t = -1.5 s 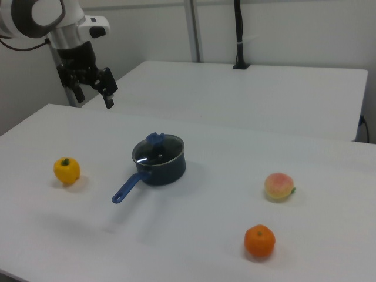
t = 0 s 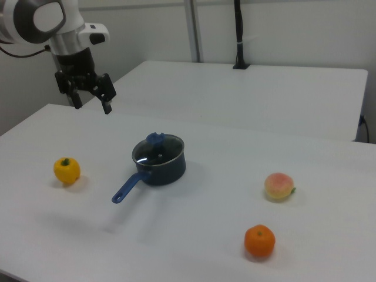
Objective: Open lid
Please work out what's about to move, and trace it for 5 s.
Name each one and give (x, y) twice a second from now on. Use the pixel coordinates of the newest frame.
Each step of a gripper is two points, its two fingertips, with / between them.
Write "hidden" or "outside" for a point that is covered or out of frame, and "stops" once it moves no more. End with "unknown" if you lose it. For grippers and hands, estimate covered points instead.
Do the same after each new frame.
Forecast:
glass lid with blue knob: (158, 149) (158, 149) (158, 149) (158, 149) (158, 149) (158, 149) (158, 149) (157, 147) (156, 143) (155, 140) (140, 148)
gripper: (108, 113)/(82, 108) (106, 123)/(77, 121) (118, 116)/(90, 114) (141, 109)/(115, 108) (156, 119)/(131, 118) (161, 127)/(137, 126) (167, 136)/(143, 135) (169, 140)/(146, 140) (167, 142)/(150, 142) (167, 136)/(150, 136) (153, 125)/(136, 125)

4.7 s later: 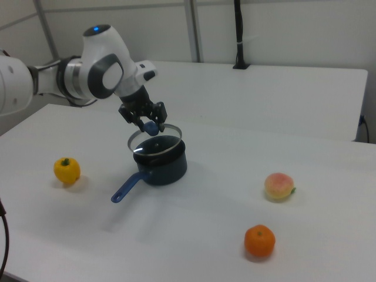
glass lid with blue knob: (154, 139) (132, 154) (110, 168) (102, 188) (115, 215) (126, 235) (131, 237) (136, 239) stops
gripper: (163, 130)/(146, 131) (147, 125)/(129, 125) (121, 149)/(100, 148) (112, 185)/(89, 182) (128, 215)/(105, 213) (142, 225)/(121, 224) (144, 229)/(125, 226) (145, 228)/(117, 224) (132, 176)/(101, 173) (107, 128)/(77, 123) (105, 120)/(79, 113)

